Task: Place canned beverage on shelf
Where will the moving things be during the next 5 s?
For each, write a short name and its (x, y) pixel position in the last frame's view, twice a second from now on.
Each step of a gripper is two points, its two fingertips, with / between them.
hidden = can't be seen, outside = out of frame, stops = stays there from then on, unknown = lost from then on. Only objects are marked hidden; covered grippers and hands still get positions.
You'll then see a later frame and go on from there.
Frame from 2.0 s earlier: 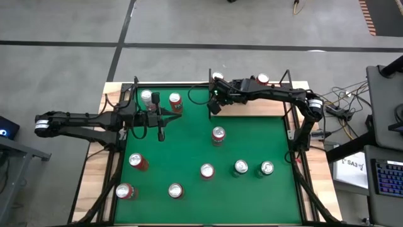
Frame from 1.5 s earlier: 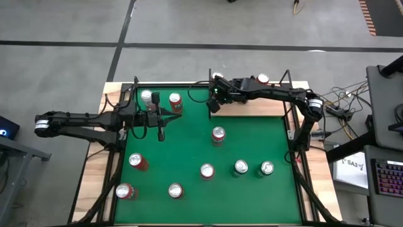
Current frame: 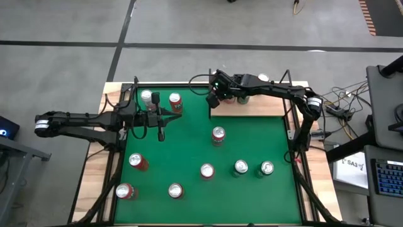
robot's left gripper: (181, 115)/(181, 115) (181, 115)/(181, 115) (181, 115)/(181, 115) (183, 118)/(183, 118) (191, 125)/(191, 125) stops
robot's right gripper: (218, 92)/(218, 92) (218, 91)/(218, 91) (222, 109)/(222, 109) (228, 128)/(228, 128) (223, 134)/(223, 134) (223, 135)/(223, 134) (221, 140)/(225, 128) (221, 142)/(225, 127) (220, 141)/(225, 127) (217, 140)/(221, 126) (214, 141)/(219, 128)

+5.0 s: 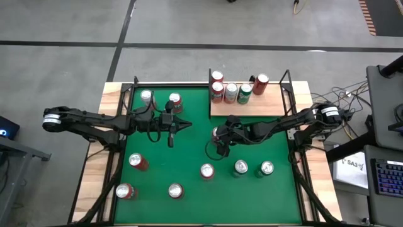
red soda can: (218, 137) (218, 137) (217, 136) (214, 131) (217, 126) (223, 117) (224, 113) (223, 112) stops
robot's right gripper: (214, 141)/(219, 128) (215, 140)/(219, 129) (213, 138)/(218, 128) (211, 135)/(216, 124) (215, 128)/(222, 118) (222, 115)/(231, 108) (222, 112)/(230, 104) (220, 113)/(227, 103) stops

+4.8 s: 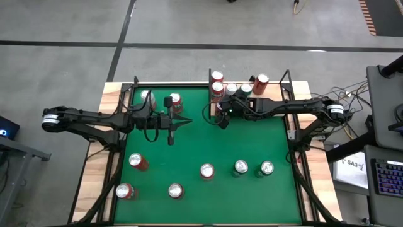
red soda can: (221, 110) (222, 109) (222, 108) (223, 108) (224, 107) (224, 107) (224, 107) (225, 107) (225, 107) (226, 106) (227, 104)
robot's right gripper: (218, 111)/(225, 101) (219, 111)/(226, 102) (219, 109)/(226, 100) (219, 108)/(227, 100) (220, 108)/(228, 99) (220, 108)/(228, 99) (220, 108)/(228, 99) (219, 108)/(228, 98) (220, 106)/(230, 96) (221, 104)/(230, 94) (218, 98)/(227, 88)

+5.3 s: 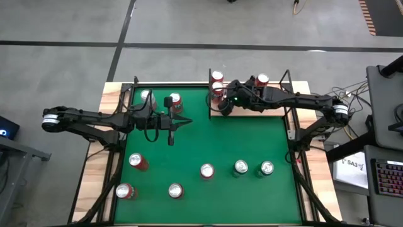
red soda can: (228, 102) (227, 103) (227, 103) (222, 103) (219, 104) stops
robot's right gripper: (224, 98)/(232, 91) (239, 102)/(240, 102) (235, 100)/(235, 100) (230, 101)/(230, 101) (227, 100)/(227, 100) (226, 100)/(226, 100) (227, 98)/(227, 98) (226, 103)/(226, 103) (225, 108)/(225, 108) (222, 112)/(222, 112) (221, 110)/(221, 110)

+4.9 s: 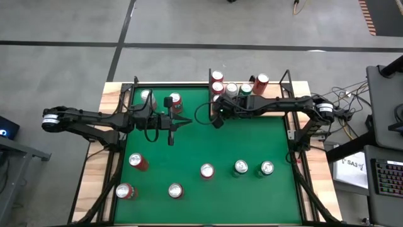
robot's left gripper: (192, 121)/(192, 121) (192, 121)/(192, 121) (192, 121)/(192, 121) (192, 121)/(192, 121) (192, 121)/(192, 121) (191, 137)/(191, 137) (191, 159)/(191, 159) (185, 174)/(185, 174) (174, 188)/(174, 188) (174, 194)/(174, 195) (175, 186)/(173, 199)
robot's right gripper: (221, 111)/(221, 111) (221, 108)/(221, 108) (221, 107)/(221, 107) (221, 108)/(221, 108) (221, 120)/(221, 120) (224, 132)/(224, 132) (224, 135)/(224, 135) (228, 136)/(228, 136) (231, 136)/(231, 136) (231, 137)/(231, 137) (232, 144)/(232, 144)

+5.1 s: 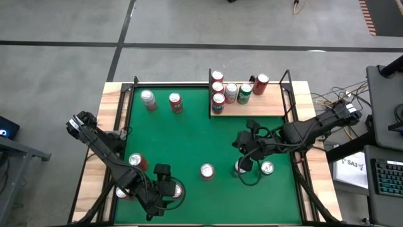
red soda can: (176, 191) (176, 191) (176, 191) (176, 190) (179, 184) (186, 171) (197, 159) (204, 155) (209, 151) (209, 151) (212, 143)
robot's left gripper: (175, 184)/(173, 200) (176, 183)/(174, 202) (178, 181)/(176, 200) (179, 184)/(178, 201) (180, 181)/(178, 195) (188, 161)/(186, 176) (201, 152)/(198, 166) (205, 148)/(204, 163) (209, 143)/(209, 158) (210, 142)/(210, 158) (210, 138)/(209, 156)
robot's right gripper: (232, 145)/(232, 145) (232, 145)/(232, 145) (232, 145)/(232, 145) (232, 145)/(232, 145) (231, 146)/(231, 146) (222, 148)/(222, 148) (218, 152)/(219, 146) (219, 159)/(220, 142) (214, 160)/(215, 142) (210, 156)/(211, 142) (214, 148)/(217, 134)

